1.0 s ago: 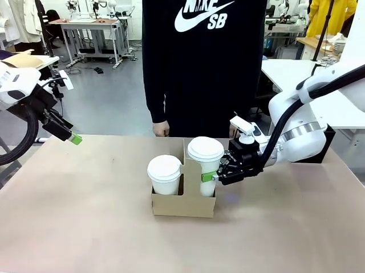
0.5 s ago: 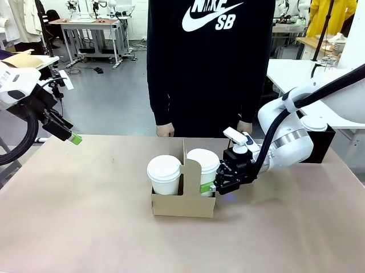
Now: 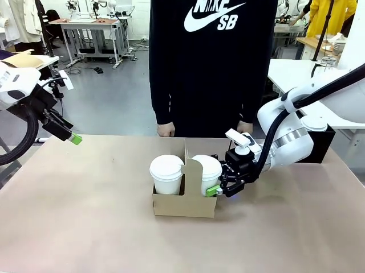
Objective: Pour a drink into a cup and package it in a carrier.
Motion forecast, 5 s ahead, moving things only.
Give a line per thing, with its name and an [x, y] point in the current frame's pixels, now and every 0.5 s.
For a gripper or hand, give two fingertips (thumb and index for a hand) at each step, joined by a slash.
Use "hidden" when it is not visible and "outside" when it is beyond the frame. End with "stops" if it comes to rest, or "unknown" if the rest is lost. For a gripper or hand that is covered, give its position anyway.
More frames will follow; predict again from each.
white lidded paper cup: [205, 180] [205, 180] [205, 180] [205, 180] [205, 180] [205, 180] [206, 172] [211, 151] [215, 130] [237, 108] [265, 88]
white lidded paper cup: [168, 179] [168, 179] [168, 179] [168, 179] [168, 179] [168, 179] [172, 172] [182, 154] [192, 137] [226, 114] [271, 93]
brown cardboard cup carrier: [185, 187] [185, 187] [185, 187] [185, 187] [185, 187] [185, 187] [188, 179] [195, 159] [202, 139] [230, 116] [267, 94]
hand on the left: [173, 135]/[168, 138] [174, 135]/[169, 138] [173, 135]/[168, 138] [172, 135]/[168, 138] [172, 135]/[168, 138] [175, 132]/[171, 134] [184, 123]/[180, 126] [194, 114]/[190, 117] [204, 105]/[199, 108] [234, 90]/[234, 89] [272, 72]/[276, 71]
hand on the right: [239, 135]/[243, 137] [239, 136]/[243, 138] [239, 136]/[243, 138] [238, 136]/[243, 138] [237, 136]/[242, 138] [237, 136]/[242, 138] [237, 133]/[242, 136] [235, 126]/[238, 127] [232, 118]/[235, 119] [228, 104]/[230, 106] outside
robot's right gripper: [191, 175]/[206, 192] [204, 163]/[219, 181] [239, 157]/[247, 172] [292, 159]/[286, 168] [300, 153]/[289, 161] stops

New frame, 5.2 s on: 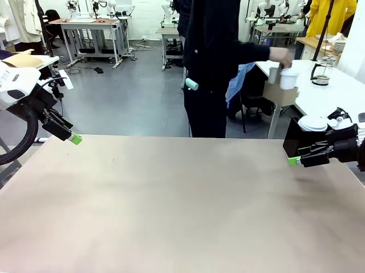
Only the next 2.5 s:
white lidded paper cup: [275, 81] [305, 76] [321, 76] [322, 76] [324, 76] [326, 76]
white lidded paper cup: [287, 85] [326, 76] [334, 75] hidden hidden hidden
brown cardboard cup carrier: [281, 86] [315, 78] [329, 76] [331, 76] [332, 77] [334, 77]
hand on the left: [286, 65]/[290, 65] [326, 56]/[331, 56] [342, 54]/[348, 56] outside outside outside

